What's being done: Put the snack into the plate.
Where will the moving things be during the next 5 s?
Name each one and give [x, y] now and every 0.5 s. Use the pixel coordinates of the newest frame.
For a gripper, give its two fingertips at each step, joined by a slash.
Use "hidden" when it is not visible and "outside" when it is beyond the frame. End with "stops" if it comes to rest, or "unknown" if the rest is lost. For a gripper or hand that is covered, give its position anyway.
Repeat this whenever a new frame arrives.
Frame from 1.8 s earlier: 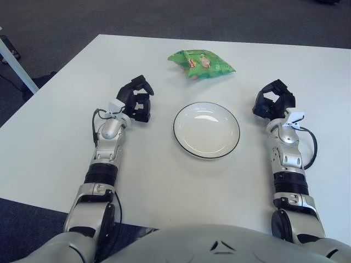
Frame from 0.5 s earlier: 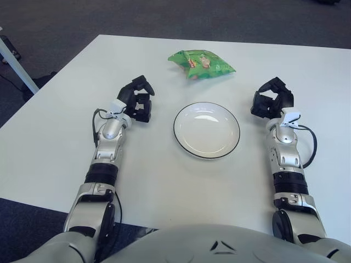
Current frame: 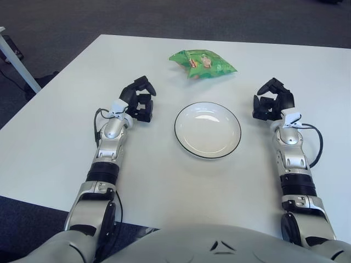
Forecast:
right gripper: [255, 95]/[258, 95] [252, 98]/[256, 96] [250, 89]/[254, 85] [248, 81]/[253, 76] [243, 69]/[248, 60] [235, 56]/[241, 45] [225, 62]/[229, 50] [216, 69]/[217, 55] [208, 74]/[208, 59] [208, 76]/[207, 61] [207, 78]/[207, 64]

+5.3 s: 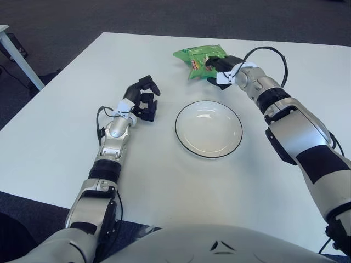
green chip bag: [203, 61] [205, 63] [212, 68] [220, 80] [223, 83] [225, 85] stops
right gripper: [207, 79]/[206, 65] [213, 80]/[208, 67] [231, 86]/[223, 72] [251, 97]/[235, 82] [253, 91]/[238, 73] [250, 80]/[238, 61] [247, 70]/[239, 48] [237, 69]/[230, 47] [229, 76]/[221, 57] [223, 81]/[214, 63] [223, 84]/[213, 68]

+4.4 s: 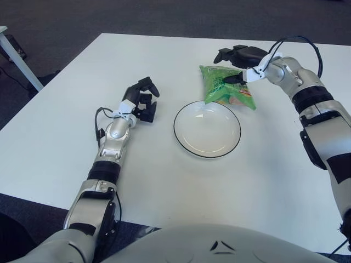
green chip bag: [227, 86] [226, 87] [225, 87] [226, 87] [229, 84] [236, 81] [242, 80] [246, 81] [249, 77] [250, 70] [248, 61]
right gripper: [223, 80]/[214, 62] [223, 84]/[213, 67] [223, 87]/[212, 71] [224, 89]/[212, 75] [225, 87]/[218, 73] [231, 85]/[229, 69] [236, 84]/[236, 67] [242, 84]/[241, 66] [247, 80]/[245, 62] [251, 72]/[247, 52] [252, 65]/[247, 42]

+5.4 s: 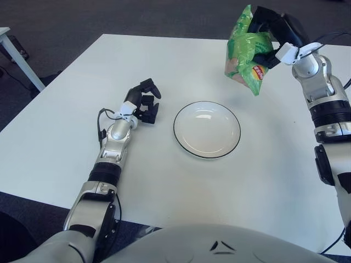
green chip bag: [247, 54] [232, 62] [228, 73] [224, 78] [218, 101] [219, 112] [220, 120] [219, 126] [217, 128] [213, 127] [212, 131]
right gripper: [253, 59]/[248, 33] [243, 67]/[231, 41] [240, 76]/[224, 52] [238, 81]/[219, 58] [235, 101]/[212, 81] [238, 109]/[210, 92] [239, 118]/[209, 101] [238, 128]/[207, 109] [238, 134]/[204, 112] [240, 135]/[200, 109] [247, 125]/[202, 98]

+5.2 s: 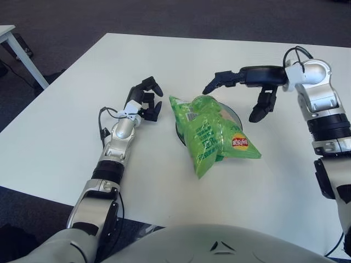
left gripper: [161, 101]/[162, 96] [161, 101]/[162, 96] [161, 101]/[163, 96] [161, 101]/[163, 96] [160, 101]/[161, 96] [158, 100]/[159, 95] [157, 100]/[159, 95] [156, 99]/[157, 95] [154, 98]/[156, 94] [152, 96]/[153, 92] [149, 94]/[150, 89]
right gripper: [250, 121]/[203, 93] [259, 105]/[213, 70] [269, 79]/[224, 49] [271, 60]/[238, 36] [263, 63]/[251, 45] [255, 83]/[260, 70] [255, 100]/[261, 85] [258, 102]/[264, 86] [252, 104]/[257, 90] [256, 96]/[259, 88] [262, 85]/[265, 84]

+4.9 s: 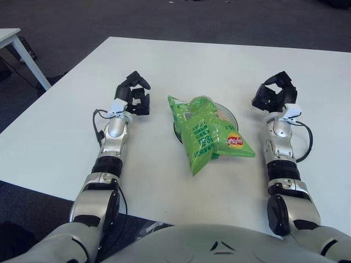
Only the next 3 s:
right gripper: [262, 84]/[265, 84] [260, 86]/[263, 86] [259, 87]/[262, 88] [259, 88]/[261, 89] [255, 90]/[257, 91] [251, 91]/[253, 92] [249, 91]/[252, 92]

